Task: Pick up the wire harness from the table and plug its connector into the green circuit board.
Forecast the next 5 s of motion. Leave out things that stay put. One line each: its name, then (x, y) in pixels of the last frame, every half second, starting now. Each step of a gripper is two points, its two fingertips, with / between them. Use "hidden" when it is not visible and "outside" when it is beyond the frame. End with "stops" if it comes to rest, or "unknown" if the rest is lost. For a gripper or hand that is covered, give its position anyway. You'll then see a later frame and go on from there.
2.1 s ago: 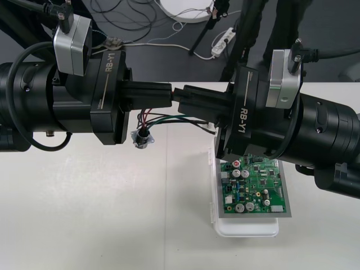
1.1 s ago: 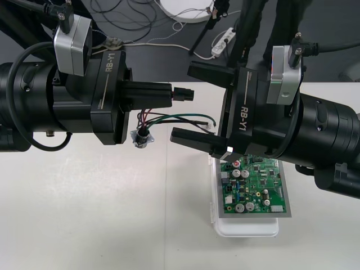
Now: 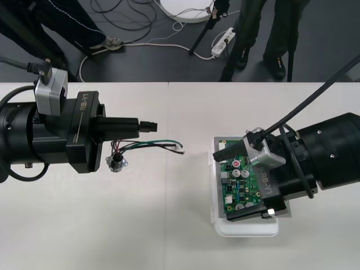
wire harness: (137, 146) (135, 160) (132, 176) (139, 188) (159, 194) (175, 190) (182, 185) (185, 184) (186, 183) stops
robot's left gripper: (137, 132)/(137, 130) (130, 148)/(130, 146) (125, 168)/(125, 167) (132, 187)/(132, 186) (153, 193)/(153, 191) (175, 189)/(175, 188) (181, 181)/(181, 180) (191, 182)/(191, 181) (195, 181)/(195, 180) (198, 182)/(198, 181) (201, 181)/(201, 180)
robot's right gripper: (225, 210)/(213, 159) (263, 207)/(253, 160) (286, 201)/(281, 159) (305, 182)/(304, 141) (313, 194)/(310, 155) (317, 204)/(311, 167) (314, 201)/(309, 164) (298, 195)/(293, 160) (293, 194)/(286, 159) (291, 196)/(284, 160) (290, 195)/(282, 160)

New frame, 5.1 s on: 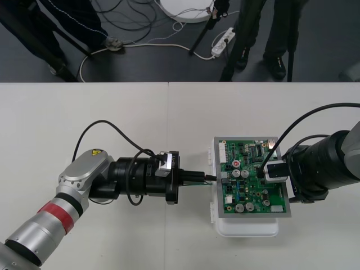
robot's left gripper: (201, 182)/(201, 181) (203, 185)/(203, 183) (205, 185)/(205, 184) (206, 185)/(206, 184) (206, 186)/(206, 184) (206, 185)/(206, 184) (206, 185)/(206, 184) (208, 184)/(208, 183) (208, 186)/(208, 185) (209, 187)/(209, 185) (212, 186)/(212, 185)

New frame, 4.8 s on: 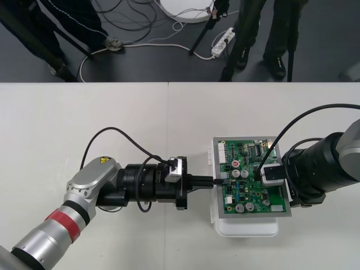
robot's left gripper: (210, 186)/(210, 185) (212, 186)/(212, 185) (212, 189)/(212, 182) (210, 201)/(208, 163) (190, 201)/(189, 163) (141, 203)/(141, 167) (96, 206)/(101, 168) (55, 209)/(68, 165) (26, 206)/(46, 158) (11, 200)/(34, 152) (5, 199)/(30, 150)
robot's right gripper: (288, 200)/(279, 165) (288, 200)/(279, 165) (288, 200)/(279, 165) (288, 199)/(279, 164) (304, 191)/(298, 156) (319, 182)/(312, 146) (316, 176)/(309, 135) (339, 180)/(331, 133) outside/(355, 135) outside outside

